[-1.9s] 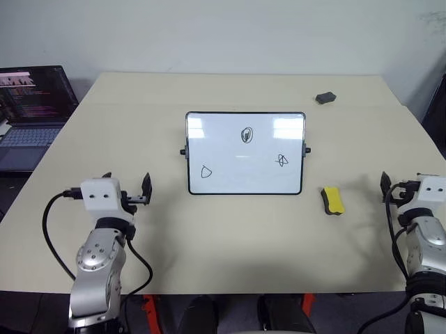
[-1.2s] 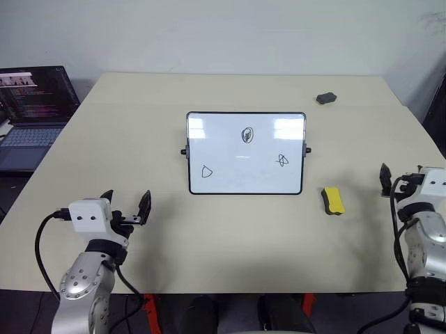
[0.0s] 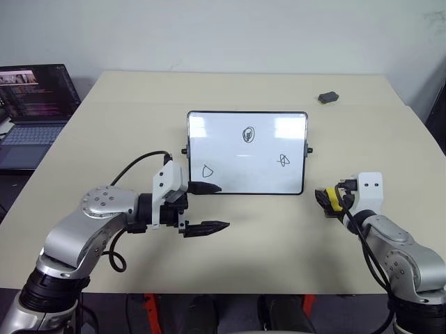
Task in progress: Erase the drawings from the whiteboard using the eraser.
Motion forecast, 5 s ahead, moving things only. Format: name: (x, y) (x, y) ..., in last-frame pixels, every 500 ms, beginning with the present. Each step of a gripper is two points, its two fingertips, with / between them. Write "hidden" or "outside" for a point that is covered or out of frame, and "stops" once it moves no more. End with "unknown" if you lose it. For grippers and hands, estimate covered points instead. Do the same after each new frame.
yellow and black eraser: (332, 200) (332, 200) (336, 200) (336, 200) (338, 200) (337, 200) (318, 196) (293, 189) (284, 183) (280, 178) (279, 175)
left gripper: (222, 189)/(230, 224) (226, 188)/(233, 223) (228, 188)/(235, 223) (228, 188)/(236, 223) (229, 189)/(236, 223) (228, 193)/(236, 226) (209, 183)/(226, 211) (193, 175)/(214, 200) (198, 173)/(218, 198) (208, 172)/(227, 199) (212, 171)/(230, 199)
right gripper: (315, 190)/(344, 188) (319, 191)/(343, 188) (323, 192)/(341, 188) (319, 192)/(342, 188) (324, 191)/(343, 188) (324, 191)/(340, 187) (303, 189)/(319, 183) (278, 183)/(294, 175) (270, 177)/(285, 169) (267, 172)/(280, 165) (267, 170)/(280, 162)

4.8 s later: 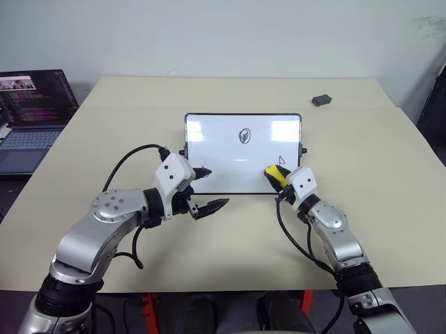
yellow and black eraser: (277, 177) (284, 171) (289, 163) (291, 154) (288, 168) (293, 172) (293, 189) (289, 176) (282, 151) (265, 122) (247, 143)
left gripper: (212, 171)/(230, 199) (213, 172)/(230, 200) (213, 172)/(230, 201) (213, 173)/(231, 201) (214, 172)/(231, 200) (194, 160)/(217, 181) (173, 168)/(200, 183) (171, 162)/(198, 178) (174, 151)/(200, 170) (180, 141)/(205, 163) (178, 140)/(203, 162)
right gripper: (264, 173)/(277, 165) (272, 166)/(284, 159) (277, 159)/(290, 152) (279, 150)/(292, 143) (276, 164)/(289, 157) (279, 166)/(293, 159) (276, 183)/(290, 176) (272, 171)/(287, 163) (267, 146)/(282, 137) (253, 117)/(266, 109) (236, 139)/(247, 131)

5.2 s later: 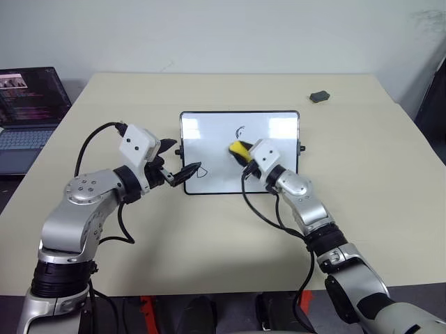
yellow and black eraser: (240, 153) (262, 120) (229, 153) (256, 112) (270, 174) (260, 168) (245, 160) (233, 158) (221, 157) (212, 155) (207, 181)
left gripper: (177, 141)/(201, 163) (176, 145)/(200, 166) (176, 145)/(200, 166) (176, 148)/(199, 169) (150, 168)/(178, 180) (146, 175)/(173, 188) (148, 181)/(175, 197) (154, 182)/(179, 199) (159, 184)/(182, 202) stops
right gripper: (229, 150)/(240, 141) (252, 115)/(264, 107) (217, 150)/(228, 141) (243, 106)/(256, 97) (254, 168)/(268, 160) (244, 163)/(256, 154) (230, 157)/(240, 146) (220, 157)/(229, 146) (210, 157)/(218, 146) (201, 155)/(209, 144) (197, 183)/(202, 171)

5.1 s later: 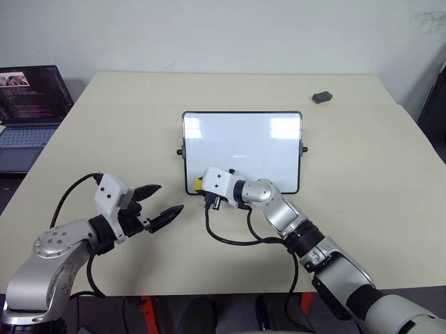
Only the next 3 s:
yellow and black eraser: (206, 188) (213, 154) (265, 173) (318, 191) (337, 199) (332, 199) (332, 199)
left gripper: (162, 186)/(184, 205) (164, 182)/(187, 200) (202, 187)/(216, 213) (240, 191)/(245, 226) (258, 195)/(259, 232) (247, 185)/(254, 219) (229, 171)/(244, 200)
right gripper: (196, 191)/(201, 178) (197, 153)/(208, 141) (252, 168)/(265, 160) (306, 183)/(322, 178) (324, 188)/(346, 185) (321, 176)/(350, 175) (327, 159)/(358, 160)

